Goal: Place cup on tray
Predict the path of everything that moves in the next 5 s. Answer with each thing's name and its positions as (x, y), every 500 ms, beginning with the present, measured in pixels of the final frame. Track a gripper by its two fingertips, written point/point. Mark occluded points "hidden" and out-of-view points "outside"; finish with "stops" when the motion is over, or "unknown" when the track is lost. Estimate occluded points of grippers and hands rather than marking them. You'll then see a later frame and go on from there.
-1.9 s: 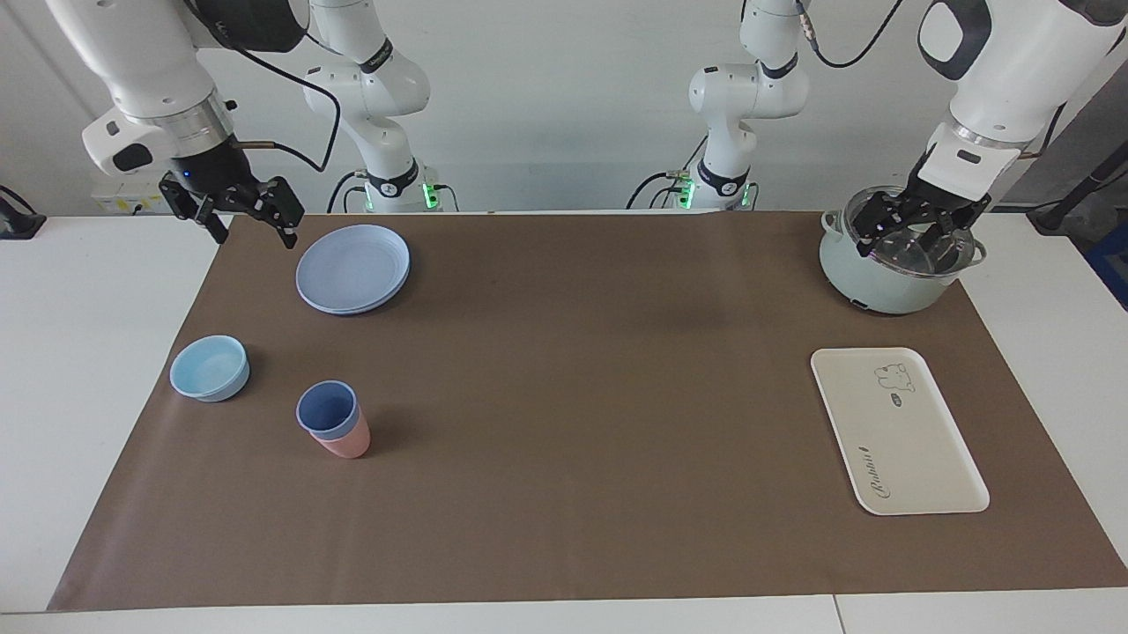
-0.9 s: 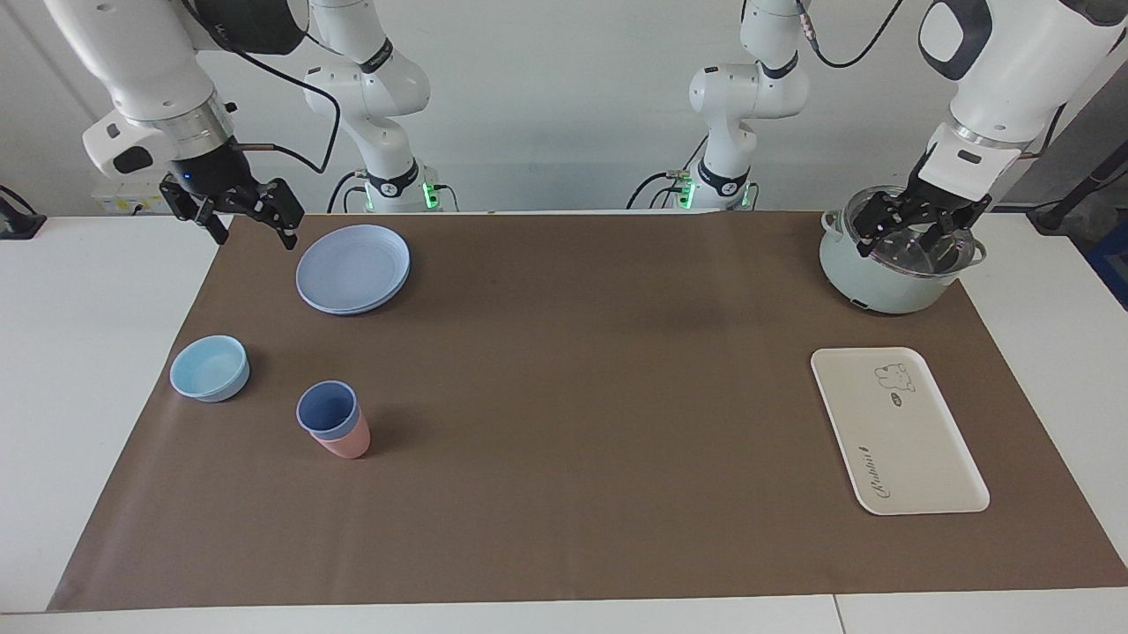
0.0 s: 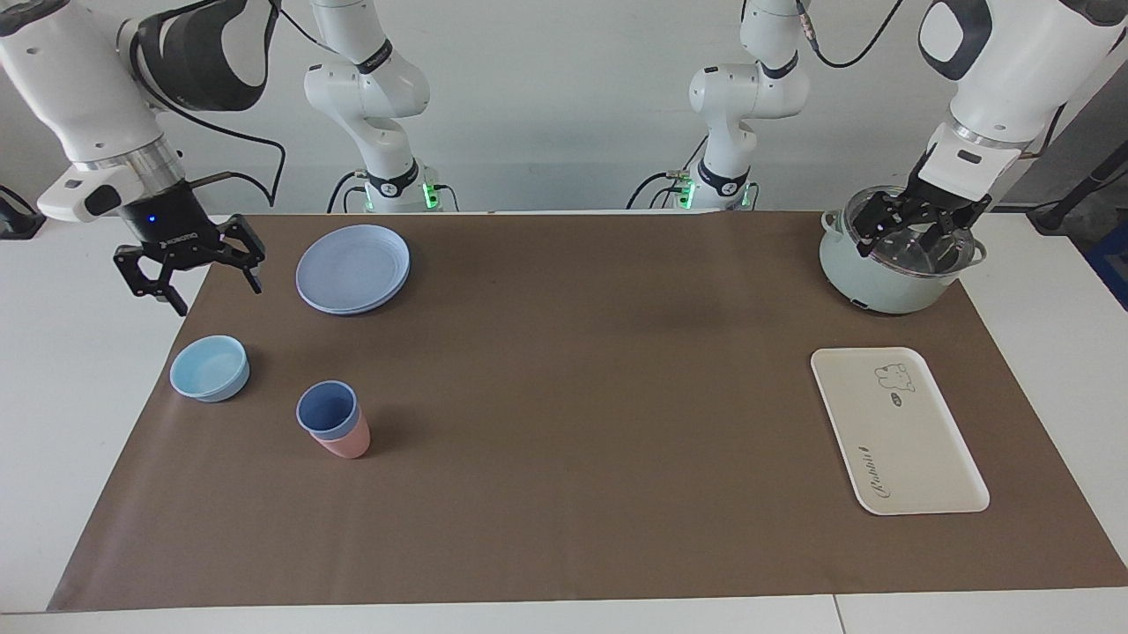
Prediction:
robot's right gripper: (187, 314)/(256, 293) (192, 362)/(247, 324) (245, 405)/(285, 361) (283, 429)/(317, 382) (297, 434)/(331, 386) (312, 440)/(345, 392) (316, 444)/(350, 396) (321, 447)/(355, 400) (326, 450)/(361, 404) (326, 454)/(359, 414) (323, 457)/(356, 416)

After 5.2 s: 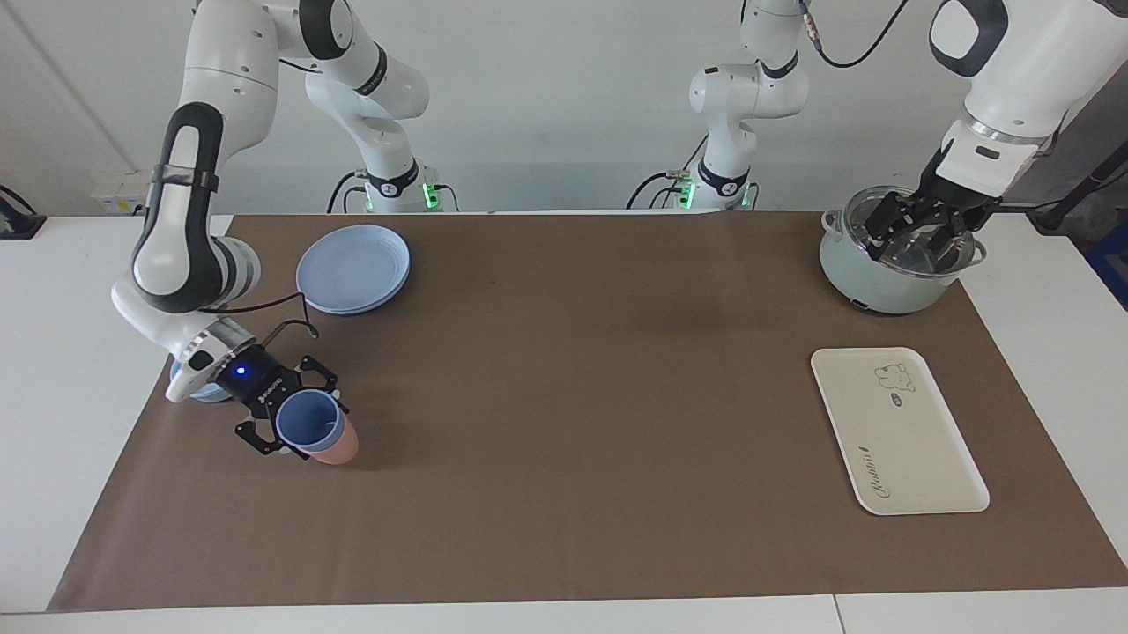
blue cup: (316, 424) (341, 404) (396, 388) (470, 361) (503, 337) (506, 335) (505, 332) (518, 336) (623, 365) (796, 390) (916, 392)
pink cup: (324, 432) (345, 407) (394, 387) (464, 360) (490, 334) (492, 330) (491, 328) (489, 330) (481, 337) (441, 360) (356, 394)
robot's left gripper: (875, 254)/(932, 249) (865, 257)/(917, 255) (776, 295)/(807, 287) (658, 357)/(677, 339) (579, 358)/(600, 345) (536, 347)/(558, 337) (518, 333)/(533, 327) (533, 332)/(536, 331) (624, 363)/(627, 361) (823, 386)/(825, 384) (962, 393)/(965, 392)
robot's right gripper: (310, 456)/(347, 416) (307, 436)/(352, 399) (369, 409)/(418, 381) (438, 378)/(486, 357) (468, 350)/(514, 332) (471, 347)/(516, 330) (471, 347)/(516, 330) (471, 349)/(516, 332) (469, 351)/(514, 333) (422, 379)/(475, 359) (323, 419)/(377, 387)

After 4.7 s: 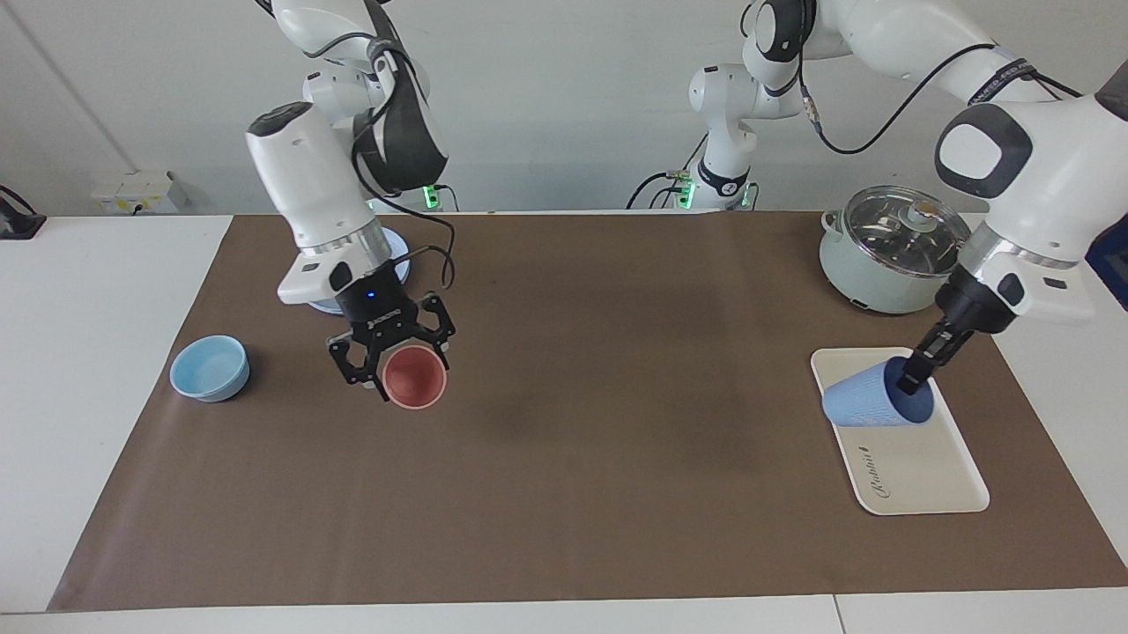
blue cup: (878, 394) (942, 391) (929, 388) (924, 407) stops
pink cup: (412, 375) (318, 408) (329, 430) (330, 433) (334, 428) stops
robot's left gripper: (905, 389)/(907, 386) (969, 387)/(972, 386) (954, 386)/(958, 385) (953, 407)/(973, 401) (950, 392)/(998, 387) (896, 356)/(952, 354) (885, 265)/(947, 265) (833, 240)/(894, 237) (839, 240)/(901, 240) (837, 249)/(897, 249) (835, 250)/(896, 250)
robot's right gripper: (389, 398)/(443, 371) (297, 433)/(348, 399) (316, 454)/(357, 416) (317, 455)/(354, 417) (328, 446)/(363, 409) (317, 445)/(359, 402) (305, 426)/(355, 383) (307, 397)/(364, 362) (263, 310)/(328, 299) (225, 233)/(291, 232) (225, 227)/(291, 227)

